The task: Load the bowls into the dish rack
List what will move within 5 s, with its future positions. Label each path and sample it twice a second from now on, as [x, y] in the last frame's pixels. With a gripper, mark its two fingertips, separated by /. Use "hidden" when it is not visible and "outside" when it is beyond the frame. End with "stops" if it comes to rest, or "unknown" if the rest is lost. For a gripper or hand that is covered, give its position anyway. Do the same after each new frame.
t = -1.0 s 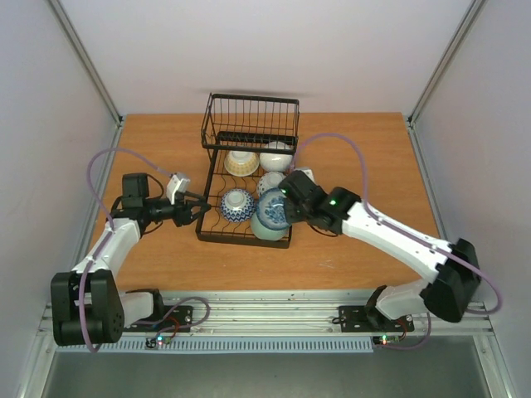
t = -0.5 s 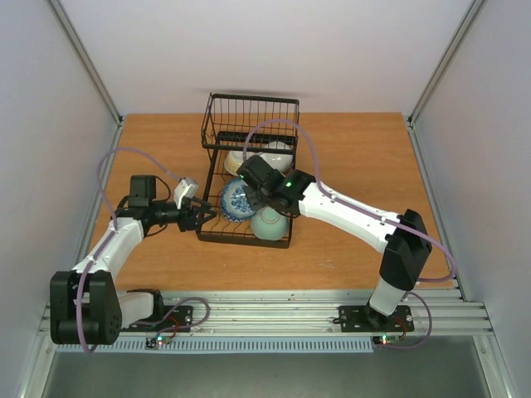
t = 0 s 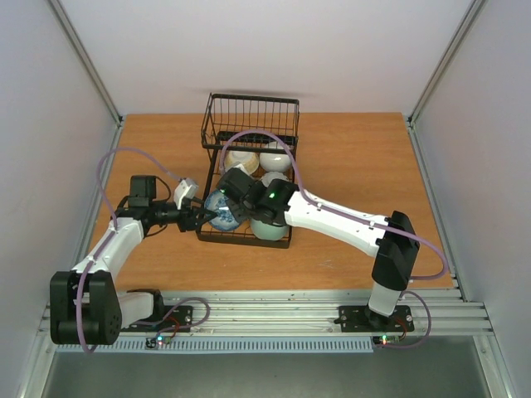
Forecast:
blue floral bowl: [222, 211] [215, 218] [217, 222] [217, 225] [216, 226] [216, 230] [222, 224] [234, 214] stops
dark blue zigzag bowl: hidden hidden [237, 201] [237, 201] [237, 201] [236, 202] [237, 202] [237, 199] [238, 194] [239, 192] [239, 188]
robot's left gripper: [211, 204]/[216, 213] [208, 207]/[209, 208] [214, 211]/[214, 212] [214, 212]/[214, 213] [212, 211]/[213, 212] [214, 216]/[215, 217] [214, 214]/[214, 215] [203, 197]/[211, 206] [189, 184]/[201, 191] [188, 184]/[200, 191] [181, 181]/[194, 186]
robot's right gripper: [234, 200]/[235, 200] [221, 210]/[224, 205] [225, 230]/[243, 202] [215, 239]/[229, 214] [215, 240]/[229, 217] [216, 242]/[227, 221] [219, 237]/[228, 223] [227, 221]/[238, 203] [236, 229]/[242, 209] [233, 227]/[237, 207] [231, 224]/[233, 205]

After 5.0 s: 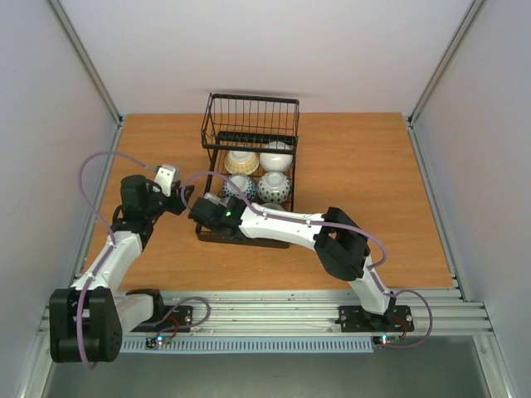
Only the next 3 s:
robot's left gripper: [180, 180]/[193, 185] [170, 178]/[184, 182] stops
robot's right gripper: [230, 224]/[233, 205] [228, 224]/[230, 202] [227, 228]/[231, 199] [221, 232]/[226, 202] [215, 233]/[222, 204] [214, 237]/[222, 207] [246, 232]/[264, 205]

